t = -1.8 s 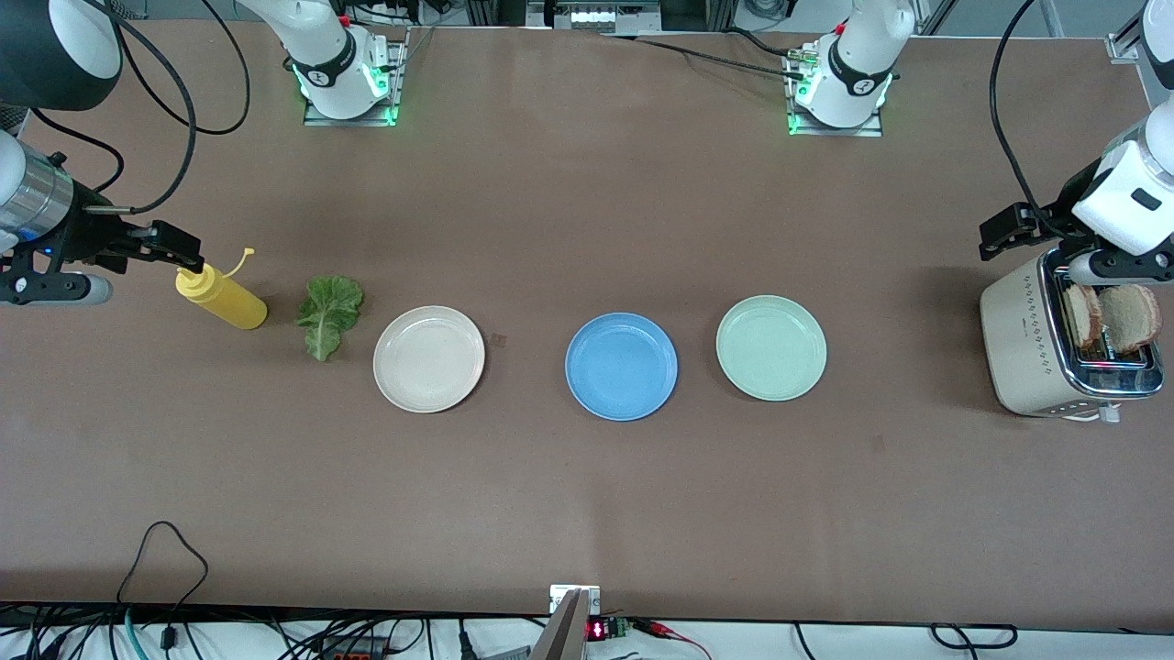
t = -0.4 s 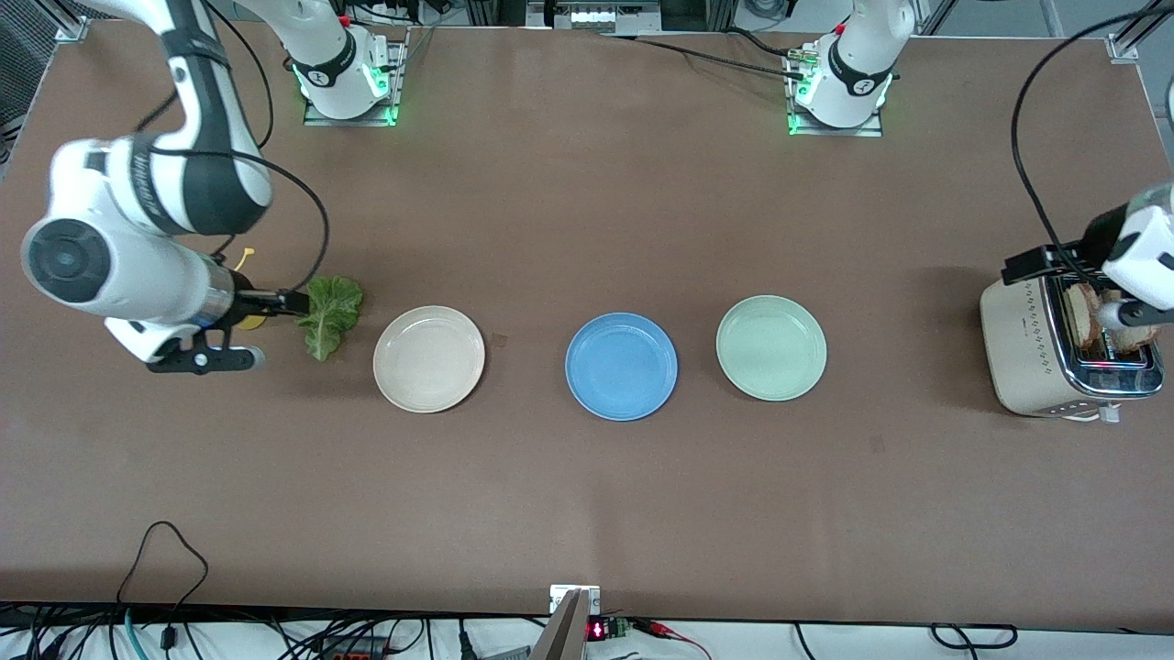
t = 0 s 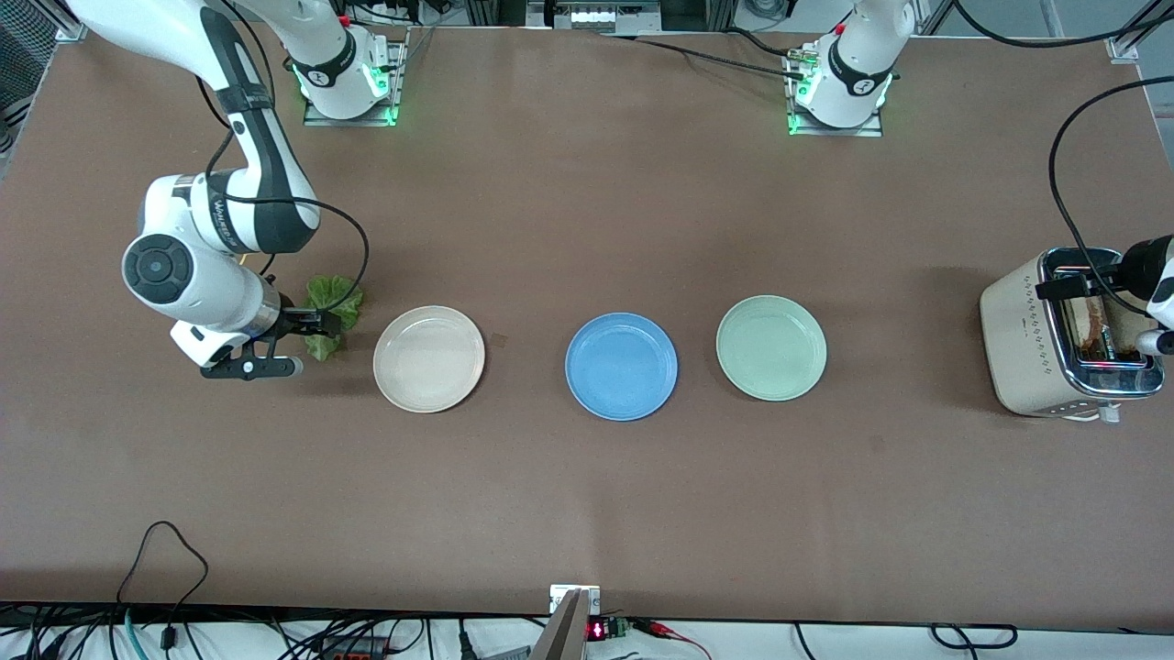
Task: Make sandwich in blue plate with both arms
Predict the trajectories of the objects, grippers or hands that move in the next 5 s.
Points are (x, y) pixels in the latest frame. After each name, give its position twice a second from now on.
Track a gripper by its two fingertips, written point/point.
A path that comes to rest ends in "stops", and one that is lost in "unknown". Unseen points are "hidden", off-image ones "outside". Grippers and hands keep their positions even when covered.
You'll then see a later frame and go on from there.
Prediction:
green lettuce leaf: (328, 313) (328, 313) (328, 313) (328, 313) (328, 314) (326, 319) (309, 308) (326, 301) (373, 295) (408, 294) (432, 295)
bread slice: (1082, 317) (1082, 317) (1082, 317) (1082, 317) (1085, 315) (1115, 293) (993, 292) (860, 309) (749, 328) (678, 340) (630, 349)
robot's left gripper: (1040, 292)/(1099, 280) (1055, 298)/(1112, 297) (1058, 305)/(1105, 304) (1062, 303)/(1088, 302) (1079, 300)/(1084, 300) (1142, 262)/(1148, 263) (1033, 261)/(1038, 263) (876, 287)/(880, 289) (756, 309)/(760, 311) (664, 314)/(668, 315) (638, 329)/(641, 330)
robot's right gripper: (275, 334)/(328, 333) (275, 336)/(326, 334) (281, 338)/(330, 337) (293, 341)/(327, 340) (308, 342)/(319, 341) (310, 347)/(312, 347) (290, 344)/(292, 344) (301, 334)/(303, 334) (354, 326)/(356, 326) (384, 328)/(386, 328) (406, 323)/(407, 324)

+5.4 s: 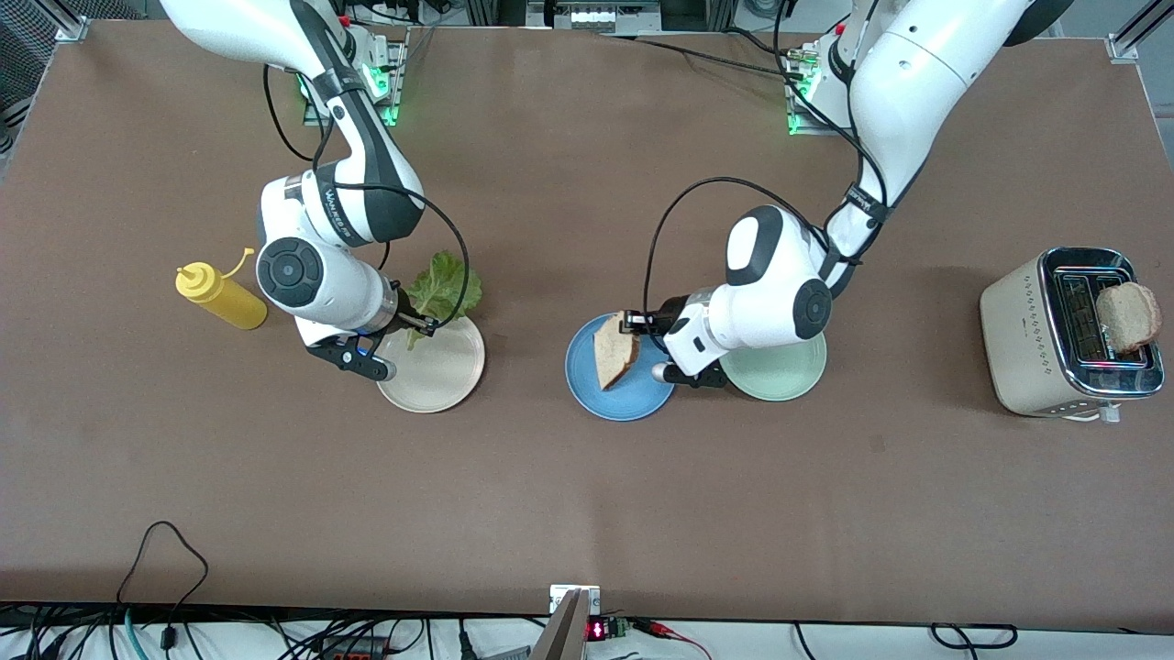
green lettuce leaf: (442, 293) (447, 296) (453, 298) (481, 304) (525, 315) (570, 347) (587, 357) (605, 367) (614, 372) stops
robot's left gripper: (619, 327)/(623, 328) (604, 317)/(608, 318) (603, 330)/(619, 331) (620, 349)/(658, 352) (654, 361)/(692, 366) (723, 376)/(772, 391) (826, 371)/(884, 386) (929, 383)/(997, 390) (979, 353)/(1053, 358) (969, 325)/(1040, 327) (967, 302)/(1037, 304)
robot's right gripper: (414, 323)/(416, 323) (423, 322)/(425, 323) (424, 325)/(426, 326) (439, 330)/(441, 330) (487, 338)/(488, 339) (531, 364)/(532, 365) (567, 371)/(567, 373) (576, 372)/(577, 376) (568, 357)/(580, 394) (483, 337)/(508, 384) (383, 318)/(422, 357)

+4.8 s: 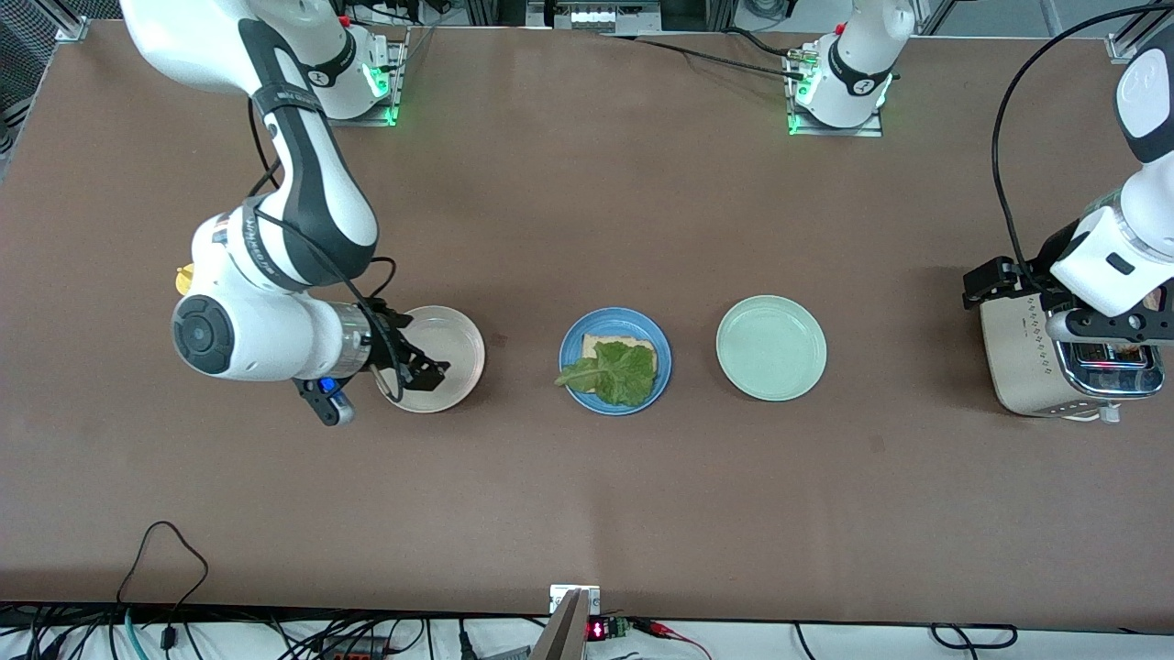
robot's left gripper: (967, 303)/(1038, 305) (966, 302)/(1036, 303) (965, 302)/(1035, 303) (965, 302)/(1035, 303) (964, 301)/(1035, 303) (957, 310)/(1025, 312) (959, 307)/(1028, 309) (1000, 263)/(1073, 259) (958, 249)/(1030, 245) (943, 290)/(1011, 286) (966, 286)/(1037, 289)
robot's right gripper: (407, 324)/(441, 366) (317, 306)/(365, 335) (192, 275)/(249, 280) (134, 269)/(186, 249) (103, 272)/(145, 233) (119, 278)/(143, 228) (137, 284)/(153, 233) (157, 292)/(172, 244) (180, 302)/(196, 256) (200, 308)/(216, 263) (200, 314)/(216, 269)

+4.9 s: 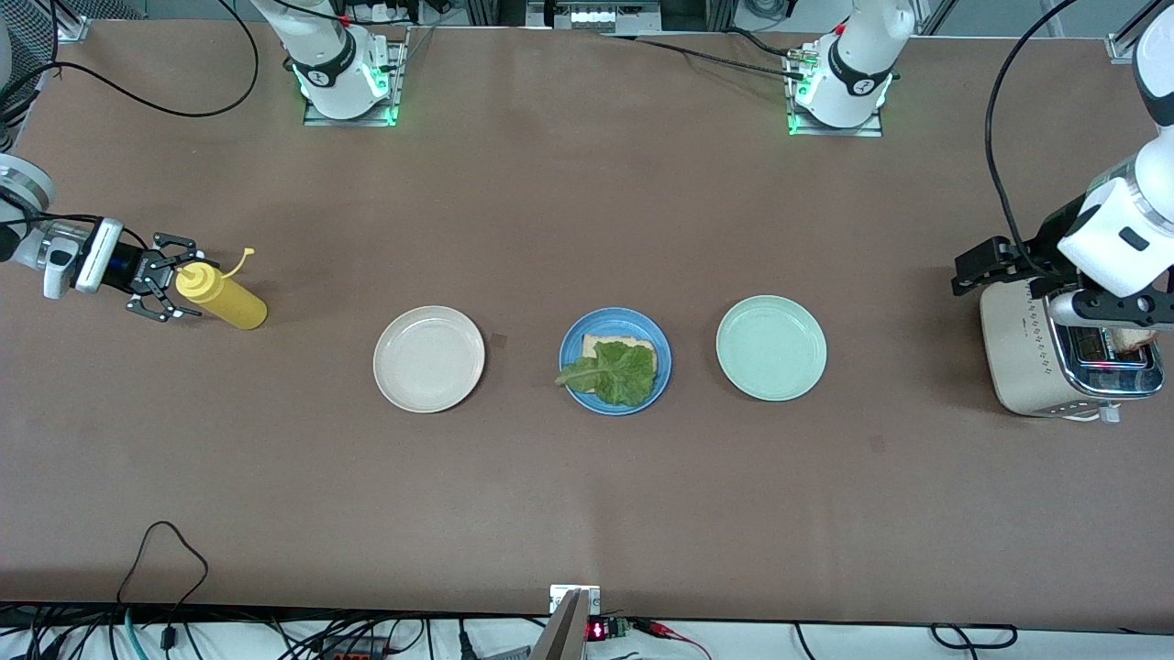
yellow mustard bottle: (222, 297) (222, 297) (222, 297) (225, 299) (222, 313) (251, 326) (305, 334) (355, 338) (404, 338) (453, 339) (440, 344)
robot's left gripper: (956, 289)/(1027, 292) (1010, 284)/(1082, 284) (1009, 259)/(1083, 259) (954, 286)/(1022, 284) (971, 262)/(1039, 258) (970, 262)/(1039, 258) (956, 276)/(1026, 273) (976, 278)/(1045, 273) (966, 280)/(1033, 276) stops
robot's right gripper: (201, 312)/(217, 267) (206, 320)/(222, 275) (230, 326)/(244, 281) (245, 323)/(253, 292) (244, 336)/(253, 305) (246, 355)/(255, 324) (295, 364)/(306, 331) (352, 355)/(366, 324) (408, 343)/(423, 313) (453, 350)/(466, 322) (474, 357)/(487, 330)

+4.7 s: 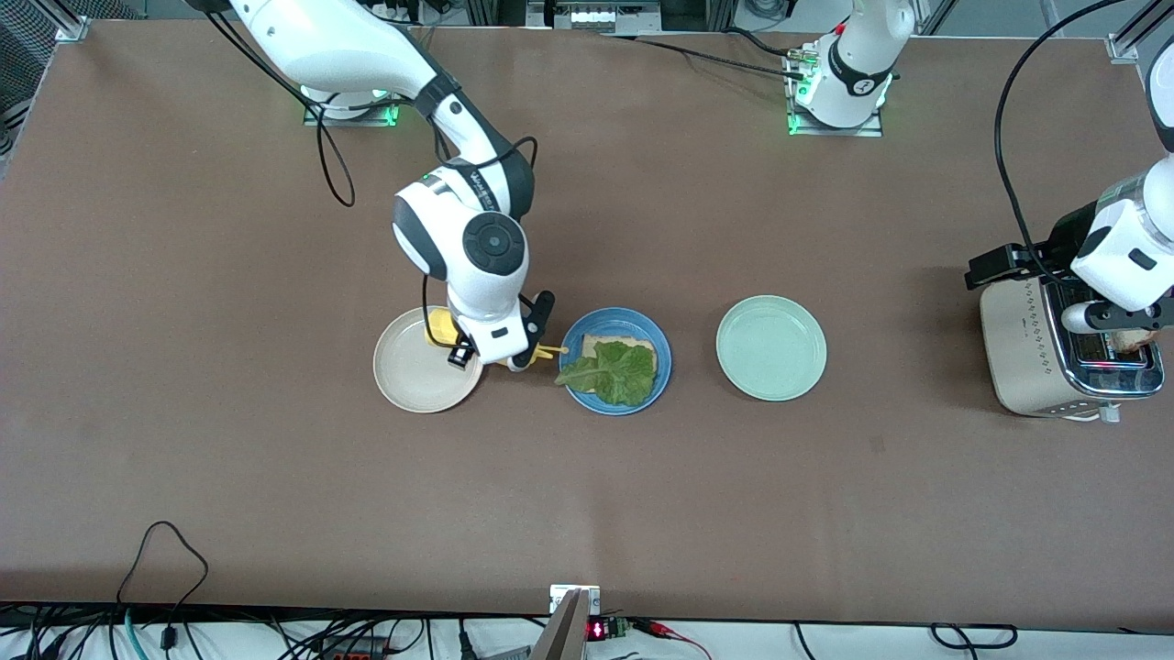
yellow mustard bottle: (470, 339) (424, 346) (378, 353) (330, 359) (208, 337) (191, 323) (196, 323) (219, 325) stops
robot's left gripper: (969, 282)/(1037, 278) (969, 283)/(1036, 278) (969, 283)/(1036, 279) (969, 284)/(1035, 279) (969, 284)/(1035, 279) (975, 285)/(1042, 279) (1001, 288)/(1068, 281) (1019, 291)/(1085, 283) (1073, 299)/(1139, 298) (1121, 309)/outside (1143, 300)/outside
robot's right gripper: (462, 358)/(475, 330) (476, 356)/(488, 330) (429, 371)/(446, 343) (295, 366)/(313, 333) (209, 351)/(221, 316) (210, 344)/(216, 309) (220, 346)/(225, 315) (240, 346)/(245, 317) (250, 346)/(254, 319) (240, 356)/(248, 309) (218, 354)/(229, 307)

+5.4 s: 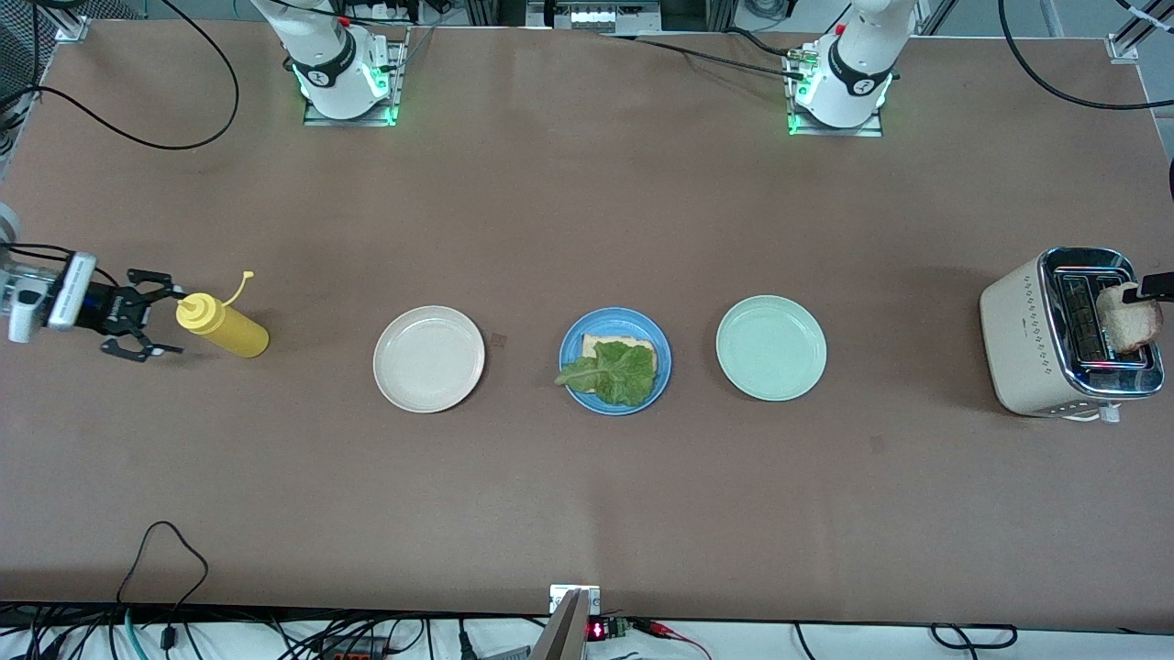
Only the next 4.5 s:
bread slice: (1128, 317) (1128, 317) (1128, 317) (1127, 318) (1109, 321) (1023, 309) (938, 298) (812, 318) (661, 354) (595, 368)
robot's left gripper: (1127, 298)/outside (1127, 307)/(1154, 316) (1134, 318)/(1156, 325) (1138, 321)/(1146, 323) (1136, 324)/(1141, 326) (1119, 324)/(1125, 326) (993, 295)/(999, 298) (838, 313)/(843, 315) (665, 348)/(670, 348) (605, 369)/(609, 369)
robot's right gripper: (182, 349)/(196, 302) (100, 330)/(121, 278) (56, 296)/(80, 233) (82, 243)/(130, 184) (132, 251)/(198, 226) (142, 272)/(207, 269) (104, 286)/(174, 287) (84, 270)/(157, 273) (79, 256)/(152, 259) (82, 257)/(155, 259)

